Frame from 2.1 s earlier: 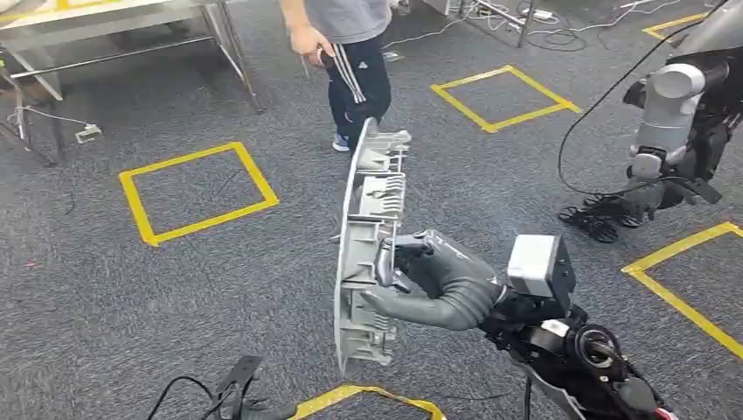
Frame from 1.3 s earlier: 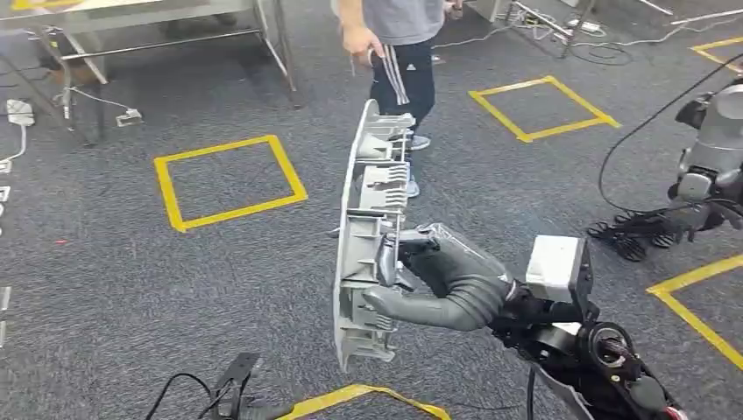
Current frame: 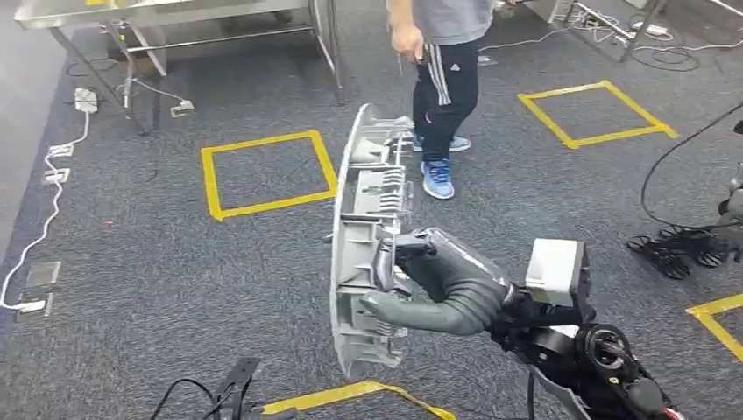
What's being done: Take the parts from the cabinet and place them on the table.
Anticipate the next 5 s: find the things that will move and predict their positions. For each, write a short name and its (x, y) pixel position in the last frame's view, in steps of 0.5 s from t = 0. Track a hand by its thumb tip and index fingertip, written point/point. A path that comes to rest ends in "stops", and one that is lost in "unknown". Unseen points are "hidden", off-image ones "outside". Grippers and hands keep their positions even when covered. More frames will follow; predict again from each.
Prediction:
gray plastic wheel cover: (370, 240) (362, 240) (366, 244) (361, 247) (366, 251) (362, 250) (372, 244) (383, 244) (395, 241) (425, 234) (452, 230)
right robot hand: (361, 299)/(384, 289) (348, 301)/(371, 289) (358, 305)/(382, 295) (347, 307)/(370, 296) (356, 307)/(382, 297) (350, 308)/(374, 298) (353, 296)/(376, 287) (353, 282)/(378, 277) (365, 272)/(391, 267) (401, 256)/(427, 255) (429, 246)/(454, 247)
standing person's hand: (420, 58)/(411, 63) (439, 59)/(430, 65) (479, 58)/(467, 67) (488, 58)/(475, 68) (542, 73)/(531, 85) (566, 91)/(557, 103) (574, 96)/(564, 108) (573, 95)/(562, 107) (567, 90)/(555, 104) (542, 78)/(528, 90) (524, 62)/(508, 74)

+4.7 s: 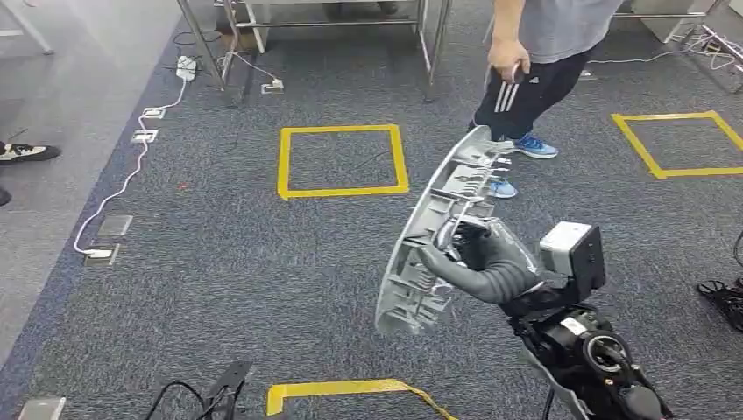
gray plastic wheel cover: (441, 231) (460, 230) (459, 234) (459, 234) (448, 241) (420, 257) (392, 273) (381, 278) (378, 279) (373, 282) (365, 283)
right robot hand: (419, 248)/(445, 249) (435, 244)/(461, 246) (440, 248)/(467, 248) (440, 248)/(467, 248) (433, 264)/(458, 262) (414, 303)/(436, 296) (395, 341)/(414, 330) (387, 354)/(406, 341) (385, 360)/(405, 346) (381, 360)/(399, 346) (371, 360)/(390, 346)
standing person's hand: (528, 71)/(513, 82) (521, 57)/(505, 68) (517, 65)/(498, 75) (533, 85)/(515, 95) (548, 103)/(531, 113) (561, 116)/(543, 127) (574, 130)/(556, 142) (574, 134)/(555, 147) (580, 138)/(560, 150) (565, 138)/(546, 150) (585, 150)/(564, 161)

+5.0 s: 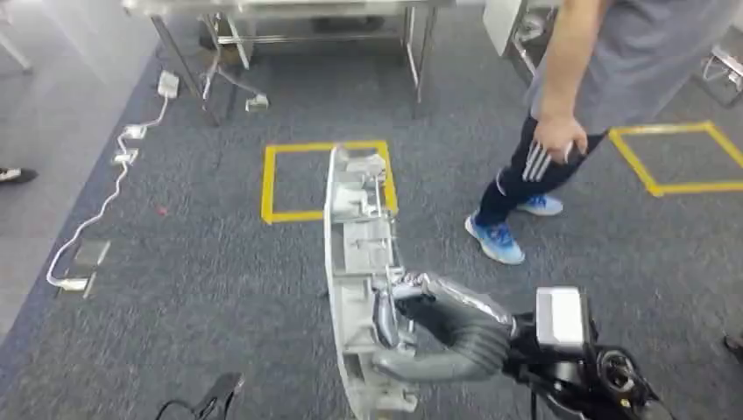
standing person's hand: (585, 150)/(564, 161) (654, 178)/(630, 190) outside outside outside outside outside outside outside outside outside

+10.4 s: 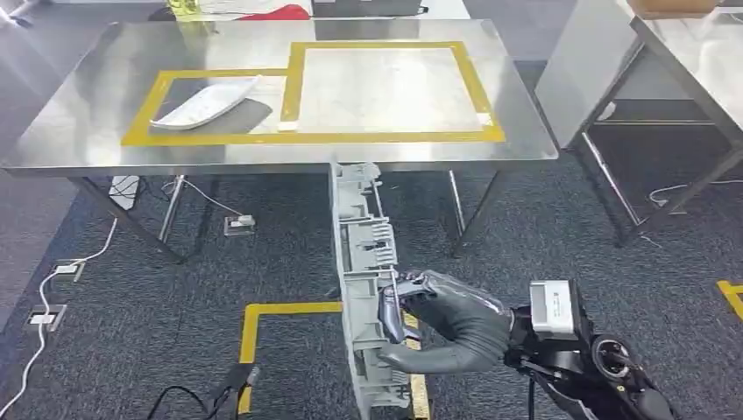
gray plastic wheel cover: (367, 289) (370, 282) (368, 282) (366, 283) (368, 285) (366, 284) (368, 285) (371, 287) (371, 288) (366, 275) (364, 261)
right robot hand: (376, 353)/(396, 340) (376, 347)/(394, 334) (374, 346)/(391, 334) (372, 346)/(389, 333) (376, 347)/(393, 334) (374, 347)/(391, 334) (376, 347)/(393, 334) (380, 348)/(396, 336) (380, 349)/(395, 336) (369, 343)/(383, 330) (368, 340)/(381, 327)
seated person's hand: outside outside outside outside outside outside outside outside (374, 7)/(385, 13) (353, 9)/(364, 16) (356, 13)/(367, 20)

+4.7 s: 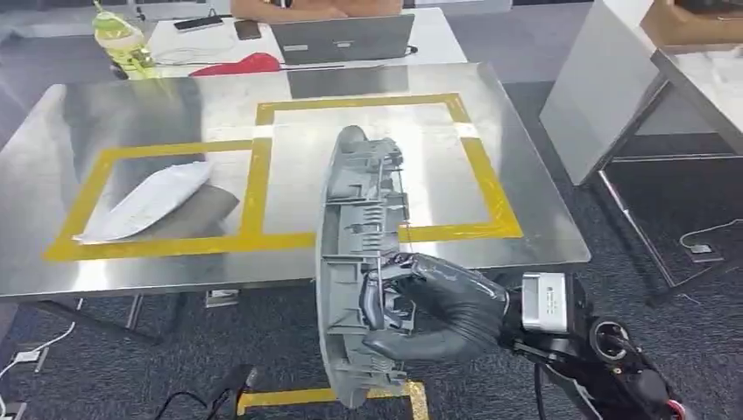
gray plastic wheel cover: (362, 266) (365, 258) (357, 257) (354, 256) (354, 261) (355, 268) (358, 269) (359, 266) (377, 205) (354, 163) (296, 160)
right robot hand: (362, 339)/(375, 326) (373, 341)/(385, 328) (365, 343)/(377, 329) (365, 343)/(376, 331) (355, 347)/(365, 333) (362, 349)/(371, 335) (358, 347)/(366, 333) (354, 334)/(362, 321) (338, 277)/(351, 265) (301, 241)/(299, 224) (261, 239)/(259, 217)
seated person's hand: (339, 10)/(349, 17) (367, 15)/(378, 22) (360, 17)/(371, 23) (362, 19)/(374, 27) (347, 21)/(359, 29) (370, 26)/(382, 34) (358, 27)/(369, 36) stops

